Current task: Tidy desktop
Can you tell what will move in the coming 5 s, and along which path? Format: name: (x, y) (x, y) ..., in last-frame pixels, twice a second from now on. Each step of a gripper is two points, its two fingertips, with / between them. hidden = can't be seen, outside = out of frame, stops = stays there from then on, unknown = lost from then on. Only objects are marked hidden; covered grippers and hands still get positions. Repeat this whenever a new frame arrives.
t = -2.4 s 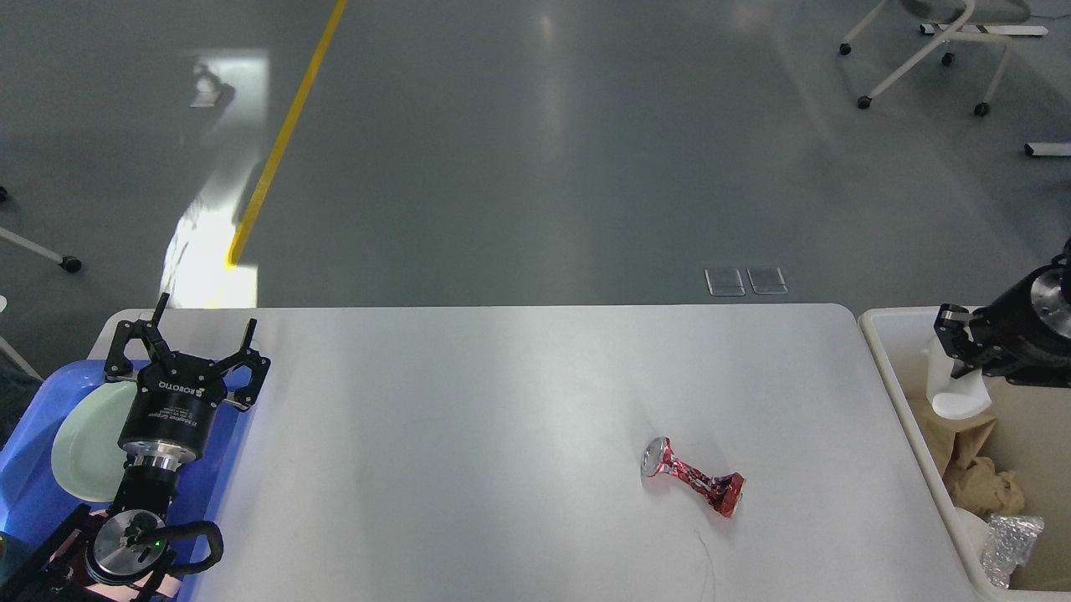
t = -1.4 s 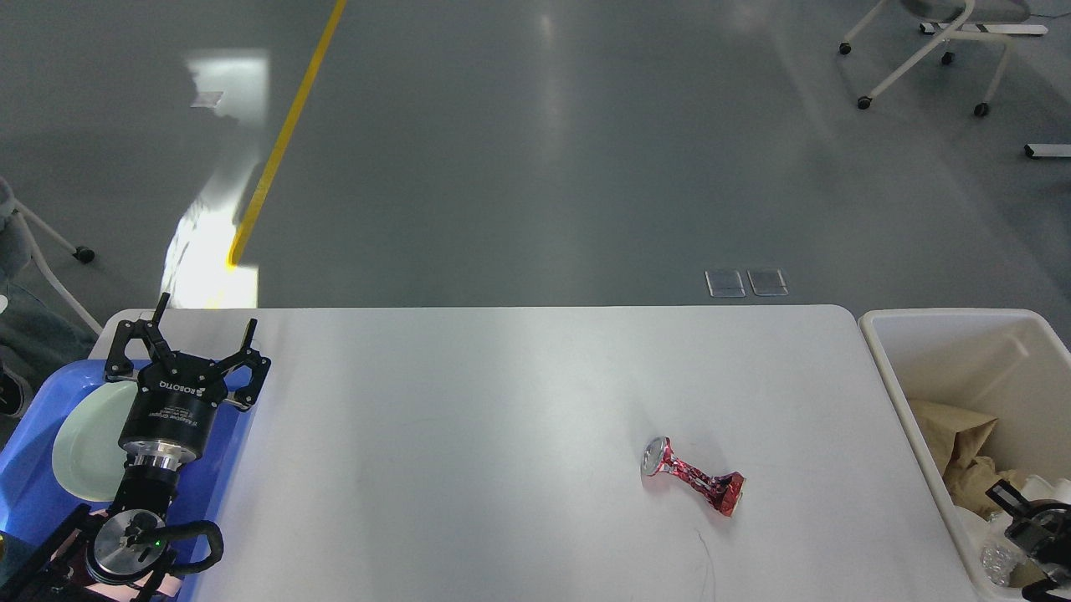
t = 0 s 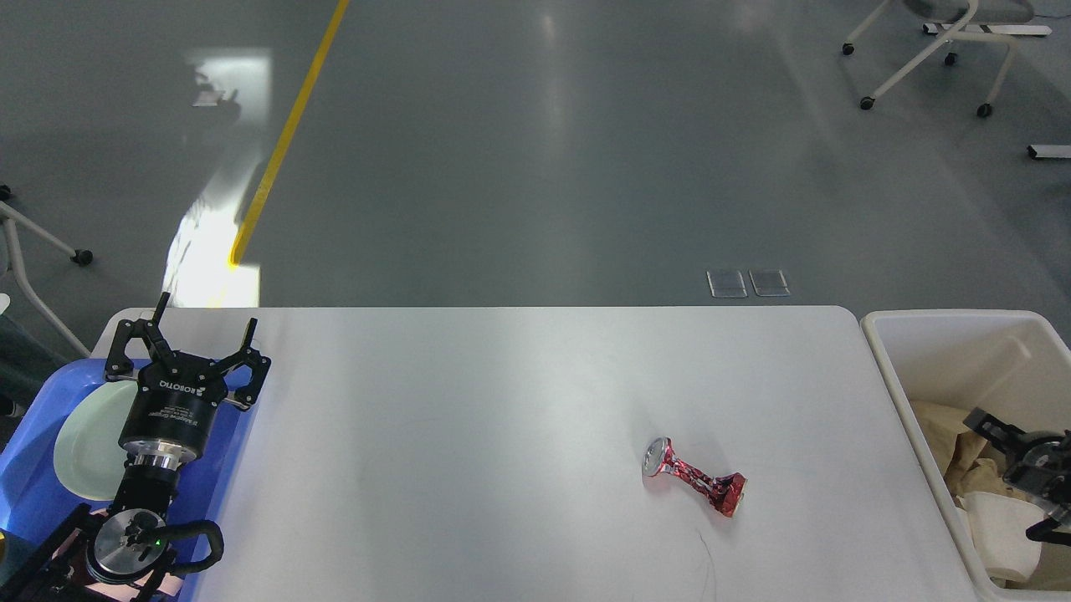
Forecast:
robot's right gripper: (993, 423)/(1062, 468) (901, 340)/(981, 361) (784, 329)/(876, 338) (734, 342)/(836, 344) (719, 333)/(815, 344) (669, 320)/(715, 372) (687, 399)/(701, 465) (690, 438)/(687, 503) (700, 444)/(695, 505) (695, 457)/(693, 502) (692, 483)/(692, 487)

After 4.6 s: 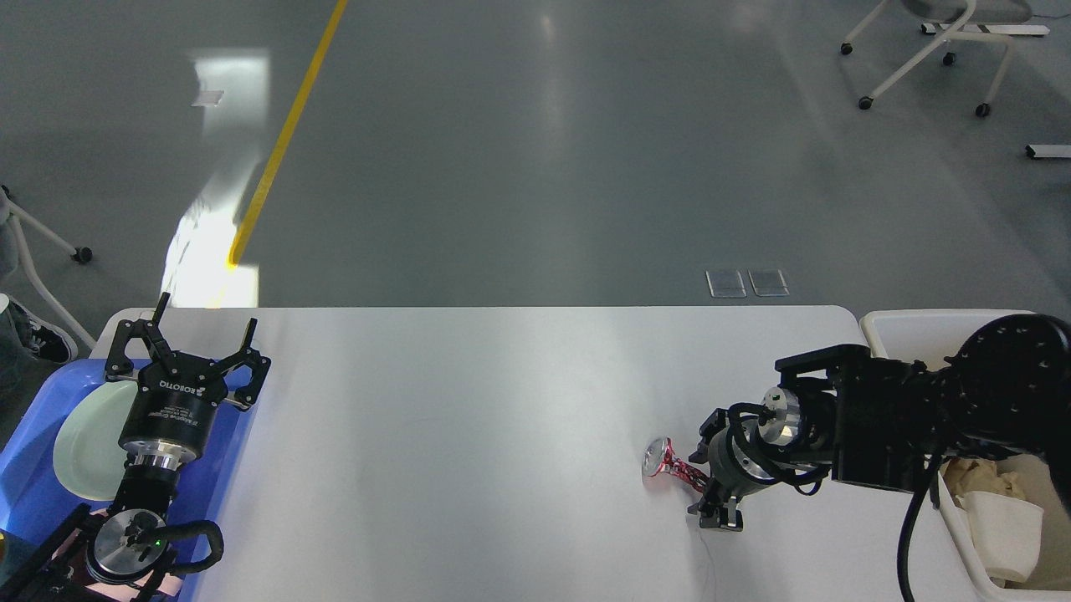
white paper cup: (1004, 533) (1004, 533) (1004, 533) (1004, 533) (1004, 533) (1004, 533) (1004, 533) (1004, 533) (1004, 533) (1000, 530) (985, 515)
crushed red can: (693, 477) (686, 480) (686, 484) (698, 478) (740, 465) (794, 459) (926, 444) (1037, 461) (1039, 473) (1024, 481) (977, 472)
robot's right gripper: (693, 463)/(693, 500) (691, 484)/(691, 484) (693, 481)/(693, 481) (699, 468)/(699, 468) (747, 439)/(747, 439) (747, 419)/(747, 419) (922, 408)/(922, 408) (1041, 439)/(1041, 439) (1032, 497)/(1032, 497) (1005, 485)/(1066, 522) (1004, 468)/outside

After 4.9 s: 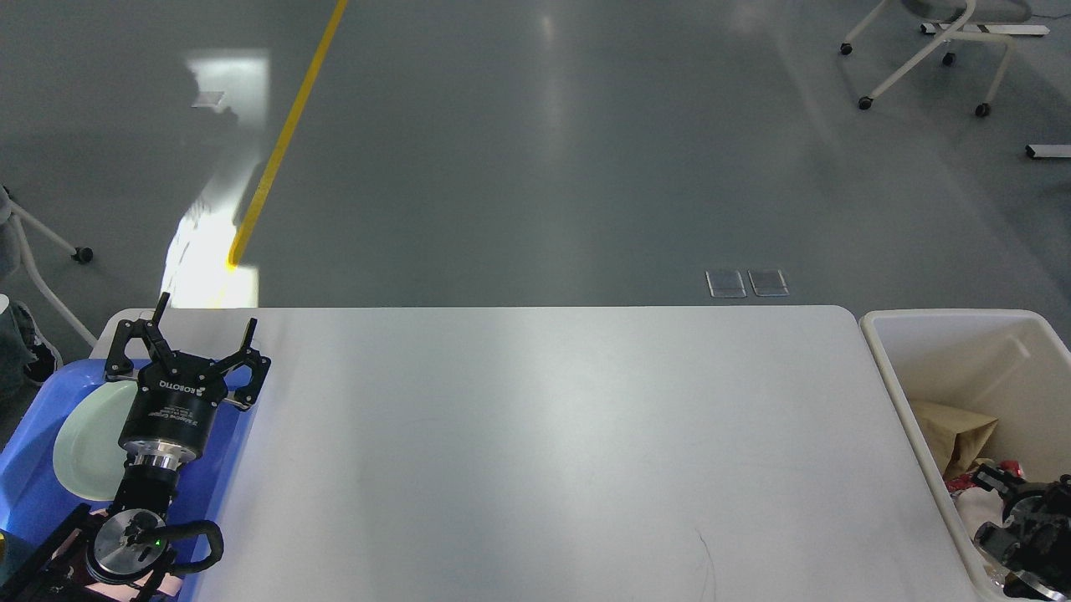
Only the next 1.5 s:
white paper cup: (989, 522) (974, 495) stops
crushed red can: (982, 478) (962, 455) (954, 460) hidden
robot's right gripper: (1004, 471)/outside (983, 383)/(1039, 435) (904, 211)/(891, 277) (889, 216)/(826, 262)

